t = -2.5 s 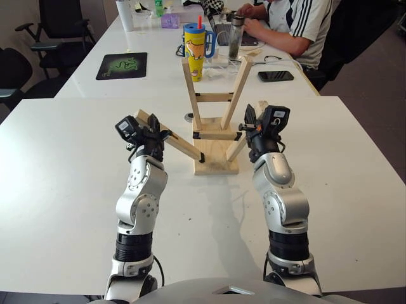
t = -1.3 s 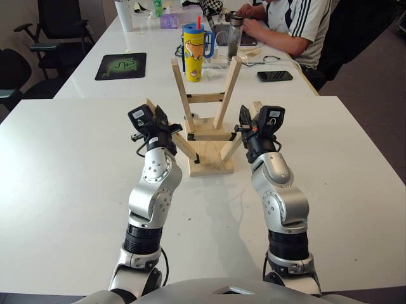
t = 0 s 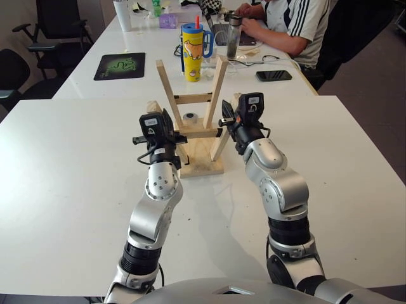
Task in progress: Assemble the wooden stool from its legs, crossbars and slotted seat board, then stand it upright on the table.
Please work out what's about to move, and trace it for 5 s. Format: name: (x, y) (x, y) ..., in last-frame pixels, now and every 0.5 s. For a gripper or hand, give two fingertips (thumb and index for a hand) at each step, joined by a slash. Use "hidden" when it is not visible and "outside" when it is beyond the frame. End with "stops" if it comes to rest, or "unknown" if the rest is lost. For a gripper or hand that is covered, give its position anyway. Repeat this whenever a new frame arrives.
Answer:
wooden stool leg: (168, 133) (169, 133) (171, 134) (172, 134) (175, 132) (176, 133) (179, 136) (180, 136) (180, 133) stops
wooden stool leg: (227, 127) (228, 127) (231, 127) (232, 127) (233, 129) (234, 131) (237, 132) (238, 131) (239, 127) (242, 116) (240, 122)
wooden stool leg: (171, 96) (172, 96) (174, 96) (176, 96) (178, 95) (179, 96) (179, 97) (178, 97) stops
wooden crossbar with black ends: (199, 134) (200, 134) (202, 135) (203, 134) (205, 135) (206, 136) (208, 138) (208, 137) (208, 134) (211, 129) (210, 131)
left gripper: (154, 110)/(165, 108) (156, 111)/(168, 110) (161, 125)/(180, 125) (166, 123)/(185, 125) (170, 122)/(187, 124) (173, 125)/(189, 127) (176, 129)/(192, 131) stops
right gripper: (223, 99)/(233, 102) (223, 101)/(233, 103) (225, 101)/(234, 103) (226, 101)/(235, 103) (230, 104)/(240, 106) (231, 110)/(243, 111) (231, 122)/(244, 120) (230, 126)/(243, 124) (230, 122)/(243, 120) (234, 108)/(248, 107) (233, 112)/(249, 111)

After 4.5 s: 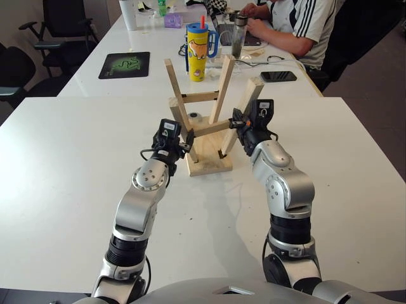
wooden stool leg: (183, 130) (181, 130) (181, 130) (181, 130) (180, 130) (180, 131) (181, 132) (181, 134) (180, 134) (181, 136) (188, 139)
wooden stool leg: (242, 116) (240, 122) (240, 122) (240, 122) (239, 123) (240, 124) (241, 126) (242, 128) (241, 129) (241, 130) (246, 129)
wooden crossbar with black ends: (211, 129) (210, 131) (210, 131) (210, 131) (209, 131) (209, 132) (210, 134) (210, 137) (209, 139) (210, 141) (216, 138)
left gripper: (179, 127)/(192, 129) (179, 127)/(192, 129) (176, 127)/(192, 129) (155, 79)/(180, 80) (135, 31)/(167, 30) (126, 15)/(162, 13) (135, 46)/(169, 45) (145, 71)/(176, 70) (158, 73)/(187, 74) (156, 73)/(185, 74) (134, 48)/(168, 46)
right gripper: (234, 108)/(248, 107) (233, 112)/(249, 111) (235, 103)/(252, 100) outside outside outside outside (238, 55)/(255, 56) (229, 68)/(248, 61) (225, 67)/(243, 64) (263, 22)/(281, 27)
hand on the left: (243, 13)/(239, 13) (243, 13)/(239, 13) (243, 13)/(239, 13) (242, 12)/(239, 13) (242, 12)/(238, 13) (242, 12)/(238, 13) (242, 13)/(238, 14) (241, 14)/(237, 15) (237, 15)/(232, 15) (235, 23)/(230, 23) (239, 15)/(233, 14)

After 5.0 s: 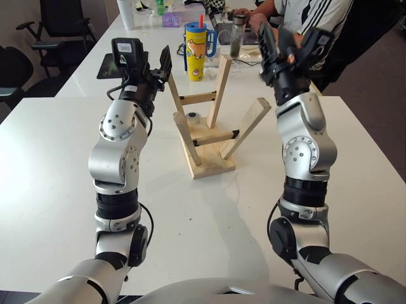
slotted wooden seat board: (206, 146) (207, 148) (207, 147) (201, 149) (198, 150) (196, 151) (193, 159) (188, 171) (188, 179) (194, 182) (207, 180)
wooden stool leg: (188, 139) (188, 139) (187, 139) (174, 139) (166, 139) (163, 138) (153, 141) (140, 146) (137, 147) (147, 141) (171, 130)
wooden stool leg: (246, 129) (246, 129) (246, 129) (236, 136) (229, 140) (225, 142) (209, 155) (186, 174) (168, 186) (160, 186) (166, 175)
wooden stool leg: (176, 96) (177, 98) (179, 96) (178, 97) (177, 97) (176, 96) (180, 101) (185, 110) (195, 118) (213, 123) (240, 127)
wooden stool leg: (219, 91) (221, 94) (223, 92) (224, 96) (224, 98) (223, 99) (226, 110) (230, 128) (236, 145) (244, 161) (260, 170)
wooden crossbar with black ends: (216, 138) (216, 140) (216, 139) (204, 143) (197, 145) (193, 146) (181, 152) (163, 162) (153, 167) (155, 165) (172, 154)
wooden crossbar with black ends: (197, 98) (199, 100) (201, 98) (201, 100) (200, 102) (200, 102) (202, 111) (206, 124) (213, 136) (224, 146) (244, 152)
left gripper: (134, 48)/(168, 46) (159, 81)/(187, 81) (140, 70)/(168, 69) (123, 92)/(150, 91) (115, 103)/(141, 102) (114, 106)/(139, 105) (109, 109)/(133, 109) (102, 113)/(126, 113) (104, 113)/(126, 113) (117, 105)/(137, 106) (140, 93)/(160, 96)
right gripper: (263, 22)/(281, 27) (236, 63)/(255, 58) (239, 47)/(256, 50) (227, 99)/(241, 94) (222, 121)/(235, 115) (222, 124)/(235, 119) (229, 115)/(242, 108) (241, 96)/(255, 87) (244, 89)/(256, 79) (231, 99)/(242, 90) (261, 88)/(274, 85)

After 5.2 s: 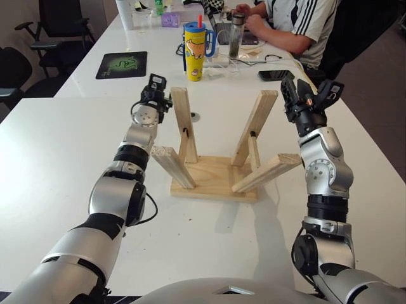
slotted wooden seat board: (214, 179) (215, 179) (216, 179) (215, 179) (215, 179) (214, 180) (216, 167) (218, 161) stops
wooden stool leg: (185, 125) (186, 125) (187, 125) (186, 125) (186, 125) (185, 126) (186, 118) (186, 126) (185, 135) (186, 143) (186, 143)
wooden stool leg: (173, 167) (174, 167) (174, 167) (174, 167) (174, 167) (173, 168) (179, 123) (182, 109) (182, 110) (182, 115) (182, 115)
wooden stool leg: (254, 128) (256, 128) (257, 129) (256, 129) (256, 129) (254, 129) (244, 118) (240, 125) (236, 134) (235, 142) (235, 142)
wooden stool leg: (268, 173) (269, 173) (269, 173) (269, 173) (268, 173) (267, 174) (263, 123) (257, 109) (250, 110) (246, 113) (247, 113)
wooden crossbar with black ends: (183, 148) (184, 147) (185, 147) (185, 147) (185, 148) (183, 149) (183, 123) (184, 120) (184, 126) (185, 132) (185, 132)
wooden crossbar with black ends: (254, 153) (255, 153) (256, 153) (255, 153) (255, 153) (254, 154) (250, 124) (245, 120) (241, 126) (239, 132) (239, 132)
left gripper: (152, 87)/(171, 92) (129, 134)/(149, 136) (145, 170)/(158, 172) (159, 183)/(166, 185) (167, 186)/(171, 188) (166, 187)/(170, 189) (166, 167)/(170, 169) (165, 155)/(170, 157) (164, 150)/(168, 152) (163, 160)/(167, 162) (166, 168)/(170, 170)
right gripper: (284, 78)/(299, 79) (282, 127)/(295, 129) (268, 172)/(277, 171) (262, 187)/(268, 185) (258, 192)/(262, 191) (258, 194)/(261, 193) (263, 174)/(266, 172) (266, 162)/(269, 159) (265, 156)/(269, 153) (261, 159)/(265, 157) (257, 166)/(260, 163)

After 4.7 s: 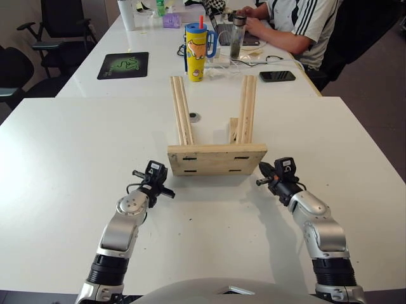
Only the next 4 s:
slotted wooden seat board: (216, 160) (217, 160) (214, 152) (212, 129) (213, 96) (214, 87) (212, 92) stops
wooden stool leg: (186, 143) (187, 143) (185, 141) (183, 135) (183, 126) (180, 133) (178, 142) stops
wooden stool leg: (182, 115) (182, 115) (178, 109) (178, 94) (181, 90) (182, 104) (180, 110) stops
wooden stool leg: (235, 142) (235, 142) (235, 139) (236, 132) (240, 123) (243, 131) (241, 141) stops
wooden stool leg: (246, 113) (247, 113) (244, 105) (242, 89) (242, 85) (238, 101) (234, 108) stops
wooden crossbar with black ends: (185, 132) (185, 132) (182, 128) hidden hidden (180, 122) stops
wooden crossbar with black ends: (239, 132) (239, 132) (238, 126) hidden hidden (240, 120) stops
left gripper: (162, 167)/(167, 168) (168, 169)/(172, 171) (165, 164)/(170, 166) (161, 148)/(166, 149) (157, 120)/(161, 122) (154, 102)/(158, 104) (162, 113)/(167, 114) (155, 132)/(160, 132) (142, 141)/(146, 142)
right gripper: (259, 163)/(263, 161) (255, 167)/(259, 165) (255, 160)/(259, 157) (259, 141)/(262, 138) (266, 114)/(269, 111) (269, 100)/(274, 97) (256, 111)/(261, 108) (258, 120)/(262, 119) (267, 136)/(271, 136)
hand on the left: (242, 14)/(237, 13) (242, 13)/(237, 13) (241, 13)/(237, 13) (244, 16)/(239, 14) (248, 20)/(242, 14) (246, 16)/(239, 10) (245, 13)/(238, 8) stops
hand on the right: (247, 23)/(244, 19) (248, 23)/(245, 19) (257, 16)/(254, 11) (272, 21)/(272, 16) outside outside outside outside outside

